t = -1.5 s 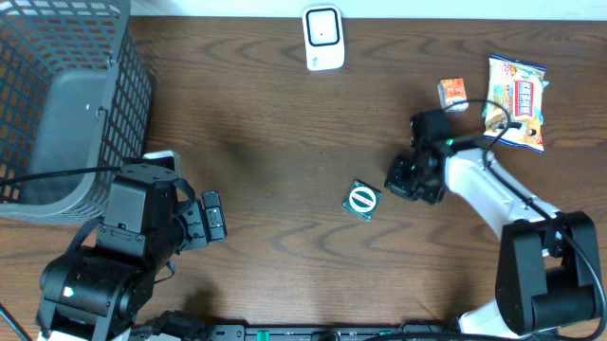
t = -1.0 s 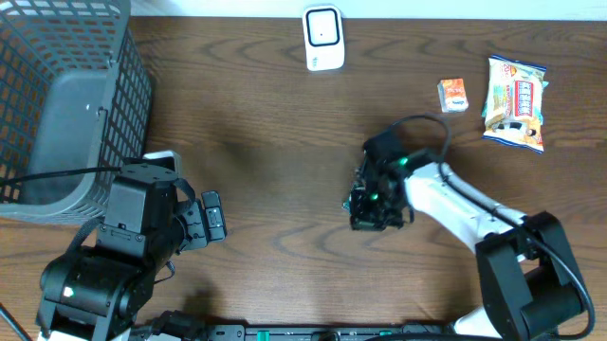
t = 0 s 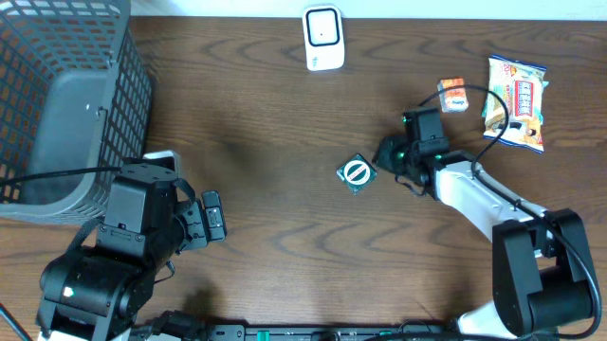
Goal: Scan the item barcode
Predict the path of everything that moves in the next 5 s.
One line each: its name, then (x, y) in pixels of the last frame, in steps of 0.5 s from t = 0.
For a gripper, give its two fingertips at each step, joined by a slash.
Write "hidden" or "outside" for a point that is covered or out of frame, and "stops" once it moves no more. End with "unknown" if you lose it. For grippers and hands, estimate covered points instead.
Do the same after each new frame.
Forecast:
small dark green box with white ring logo: (357, 173) (357, 174) (357, 175) hidden hidden (381, 185) (381, 185) (381, 185) (374, 181) (363, 174) (364, 174)
robot's right gripper: (377, 151)/(377, 151) (359, 167)/(359, 167) (331, 157)/(331, 157) (335, 172)/(335, 172) (380, 204)/(380, 204) (369, 165)/(407, 163) (364, 186)/(397, 173) (367, 188)/(390, 178) (360, 190)/(380, 185) (348, 155)/(356, 161) (349, 148)/(352, 154)

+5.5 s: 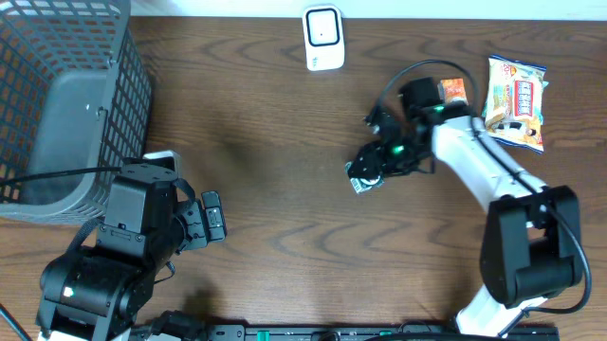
small dark green box with white ring logo: (364, 175) (364, 180) (362, 185) (362, 185) (362, 185) (362, 185) (362, 185) (362, 185) (357, 181) (349, 149) (331, 58)
robot's right gripper: (352, 173)/(369, 172) (352, 180)/(375, 174) (345, 182)/(387, 177) (386, 160)/(431, 165) (384, 170)/(422, 171) (363, 184)/(397, 196) (351, 171)/(377, 205) (351, 172)/(370, 205) (349, 175)/(363, 196) (337, 137)/(354, 149) (322, 32)/(342, 39)

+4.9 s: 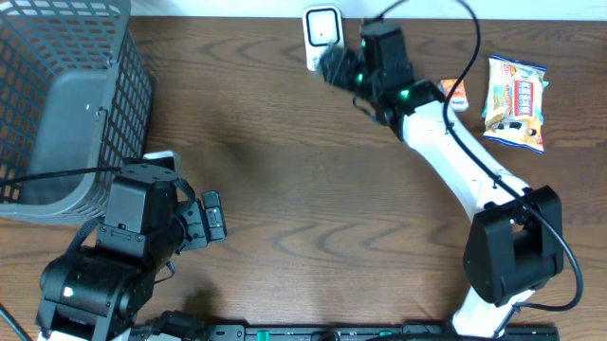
small dark green box with white ring logo: (332, 63) (327, 39) (341, 20) hidden (462, 71) hidden hidden (462, 71) stops
robot's right gripper: (324, 51)/(343, 59) (310, 12)/(329, 16) (333, 7)/(354, 8) (443, 38)/(466, 38) (466, 70)/(512, 72) (441, 64)/(495, 73) (370, 118)/(430, 110) (372, 186)/(436, 166) (377, 219)/(438, 199) (375, 220)/(435, 201) (387, 184)/(441, 170)

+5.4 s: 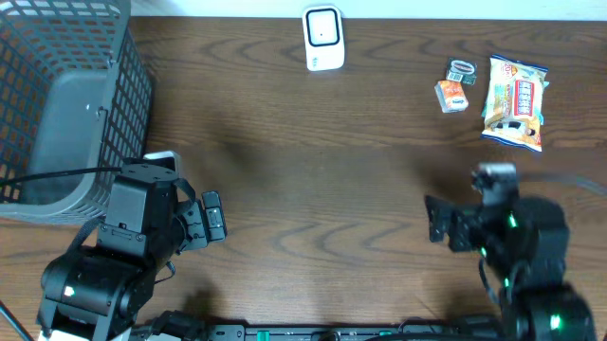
robot's left gripper: (158, 209)/(216, 202) (158, 209)/(216, 202) (158, 209)/(216, 202) (158, 209)/(216, 202) (158, 209)/(216, 202) (158, 209)/(216, 202) (158, 209)/(216, 202) (159, 213)/(215, 211) (169, 200)/(220, 209) (162, 192)/(214, 198) (164, 192)/(214, 194)

